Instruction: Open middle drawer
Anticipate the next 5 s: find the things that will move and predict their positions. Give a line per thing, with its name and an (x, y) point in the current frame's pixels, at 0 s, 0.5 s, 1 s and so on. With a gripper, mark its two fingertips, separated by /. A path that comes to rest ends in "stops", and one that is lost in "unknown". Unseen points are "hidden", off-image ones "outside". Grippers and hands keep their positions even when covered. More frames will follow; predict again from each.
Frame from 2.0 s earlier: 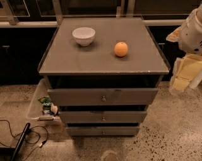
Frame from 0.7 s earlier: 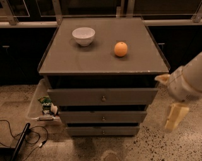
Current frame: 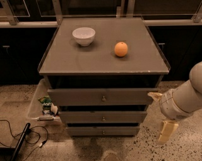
robot gripper: (148, 94)/(160, 143) (141, 104)/(151, 148) (135, 110)/(144, 147) (132, 113)/(139, 147) (132, 114)/(139, 148) (128, 115)/(135, 146) (122, 115)/(129, 141) (122, 116)/(128, 139) (121, 116)/(127, 141) (125, 112)/(131, 141) (128, 109)/(133, 140)

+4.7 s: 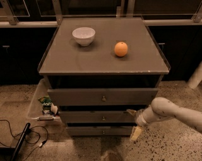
robot gripper: (127, 110)/(132, 140) (129, 109)/(134, 139) (129, 108)/(134, 137) (129, 107)/(133, 135) (128, 106)/(133, 132) (127, 106)/(132, 133) (126, 106)/(131, 135) (125, 106)/(129, 134) (125, 106)/(128, 133) (124, 108)/(125, 126) (123, 110)/(124, 124)

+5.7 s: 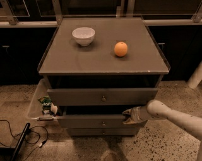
gray drawer with brass knob: (103, 118) (103, 118) (103, 118) (103, 119) (103, 119) (103, 119) (103, 119) (103, 120) (103, 120) (103, 122) (103, 123)
robot gripper: (122, 113)/(123, 123) (122, 113)/(123, 122) (122, 113)/(123, 123) (123, 114)/(124, 125) (123, 115)/(124, 126) (124, 116)/(124, 126) (124, 115)/(124, 125) (124, 117)/(124, 127) (124, 118)/(124, 128) (124, 121)/(125, 132) (124, 122)/(125, 133)

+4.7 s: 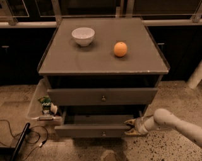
gray drawer with brass knob: (103, 123) (103, 122) (103, 122) (103, 123) (103, 125) (103, 127) (103, 128) stops
robot gripper: (124, 122)/(125, 133) (124, 122)/(125, 133) (125, 122)/(125, 132) (125, 122)/(127, 140) (128, 124)/(130, 144) (129, 130)/(129, 143) (130, 133)/(131, 145) (130, 132)/(131, 145) (130, 132)/(133, 150) (134, 132)/(141, 160) (137, 137)/(142, 158)

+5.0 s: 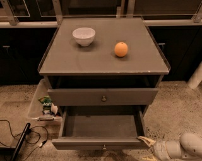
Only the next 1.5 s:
robot gripper: (137, 137)/(142, 158) (137, 137)/(144, 158) (137, 137)/(149, 160) (137, 137)/(150, 160)

